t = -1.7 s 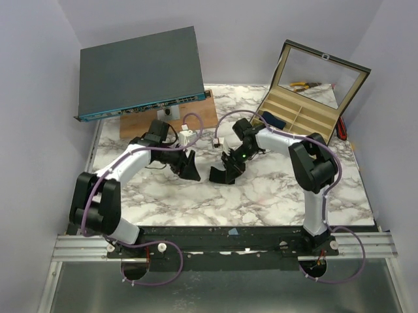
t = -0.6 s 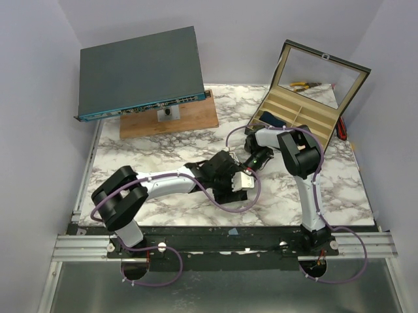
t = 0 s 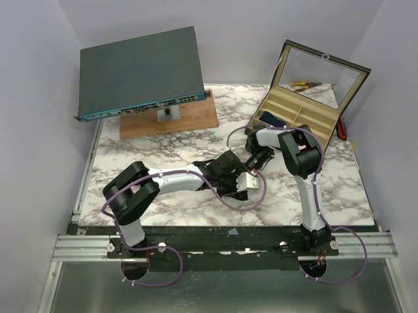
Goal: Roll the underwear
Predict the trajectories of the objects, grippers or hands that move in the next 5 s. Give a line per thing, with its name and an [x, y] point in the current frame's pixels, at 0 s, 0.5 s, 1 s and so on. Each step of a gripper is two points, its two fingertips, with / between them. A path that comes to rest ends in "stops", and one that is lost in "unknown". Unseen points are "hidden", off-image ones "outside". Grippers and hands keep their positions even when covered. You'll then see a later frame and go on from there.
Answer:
black underwear: [235, 193] [239, 188] [240, 186] [240, 185] [239, 184] [237, 185] [235, 187] [234, 187] [231, 186] [228, 185] [225, 184]
robot's left gripper: [233, 193]/[233, 194] [237, 191]/[238, 193] [238, 189]/[239, 191] [238, 188]/[238, 189] [236, 187]/[237, 187] [234, 188]/[235, 188] [233, 190]/[234, 190] [232, 189]/[232, 189] [224, 187]/[231, 186] [208, 178]/[217, 179] [198, 171]/[208, 180]
robot's right gripper: [240, 196]/[240, 196] [244, 192]/[246, 190] [252, 184]/[254, 181] [259, 177]/[262, 171] [254, 182]/[258, 172] [244, 189]/[247, 175] [240, 194]/[241, 180] [238, 188]/[238, 187] [235, 190]/[236, 188] [235, 190]/[235, 187] [231, 189]/[231, 187]

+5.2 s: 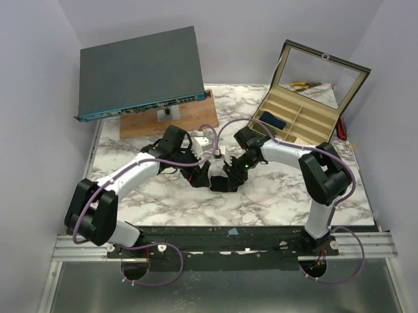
black underwear: [224, 184] [225, 184] [227, 185] [229, 187] [230, 188] [231, 188] [231, 188] [232, 189] [234, 190] [237, 191] [240, 192]
robot's left gripper: [200, 170]/[210, 184] [214, 170]/[220, 192] [214, 166]/[221, 187] [217, 168]/[223, 190] [226, 182]/[228, 205] [226, 180]/[229, 203] [226, 178]/[229, 200] [225, 180]/[228, 201] [228, 181]/[231, 201] [230, 183]/[233, 202] [233, 192]/[234, 197]
robot's right gripper: [230, 189]/[230, 187] [229, 190]/[230, 187] [231, 190]/[231, 188] [234, 191]/[234, 190] [235, 194]/[235, 192] [235, 195]/[235, 192] [236, 194]/[236, 192] [237, 194]/[237, 192] [241, 194]/[241, 192] [243, 195]/[243, 193] [245, 197]/[246, 196]

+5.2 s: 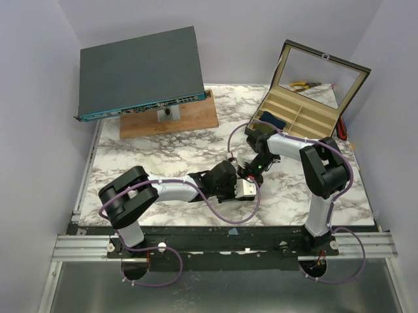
black underwear: [241, 193] [244, 193] [247, 192] [249, 191] [251, 189] [252, 188] [252, 188] [246, 186] [244, 182] [247, 181] [249, 183]
robot's left gripper: [235, 192]/[235, 197] [237, 192]/[237, 198] [239, 192]/[240, 197] [240, 191]/[240, 196] [242, 189]/[242, 194] [245, 188]/[245, 193] [242, 190]/[243, 194] [233, 190]/[233, 195] [234, 179]/[234, 184] [239, 177]/[239, 182] [239, 181]/[240, 185]
robot's right gripper: [247, 198]/[247, 196] [251, 197]/[252, 192] [260, 190]/[264, 184] [269, 185]/[274, 175] [267, 189]/[273, 173] [264, 194]/[268, 176] [262, 189]/[267, 173] [260, 177]/[264, 161] [256, 173]/[260, 159] [256, 176]/[259, 162] [252, 181]/[256, 165]

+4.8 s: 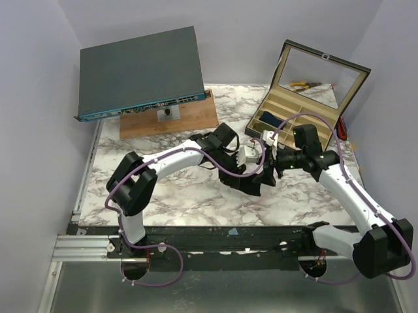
black underwear: [249, 185] [248, 180] [248, 180] [247, 180] [247, 180] [247, 180] [248, 179] [257, 172] [304, 135] [311, 128] [308, 135]
robot's left gripper: [239, 183]/[239, 188] [238, 180]/[239, 183] [238, 182]/[239, 184] [239, 184]/[240, 186] [239, 185]/[240, 186] [239, 185]/[239, 186] [238, 180]/[240, 184] [229, 165]/[232, 174] [218, 170]/[221, 183] stops
robot's right gripper: [253, 179]/[256, 163] [250, 183]/[254, 167] [245, 187]/[249, 170] [244, 188]/[248, 173] [245, 186]/[247, 178] [245, 186]/[246, 179] [247, 184]/[249, 177] [261, 176]/[264, 170] [306, 141]/[311, 137] [313, 128]/[318, 123] [311, 135]/[315, 130]

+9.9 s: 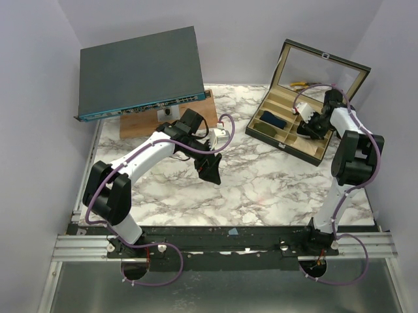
robot's right gripper: [311, 139]/[313, 135] [310, 141]/[313, 138] [312, 139]/[315, 136] [314, 139]/[317, 136] [313, 145]/[316, 142] [313, 148]/[316, 145] [314, 148]/[317, 145] [312, 149]/[318, 143] [311, 148]/[319, 141] [312, 146]/[321, 138] [313, 142]/[322, 134]

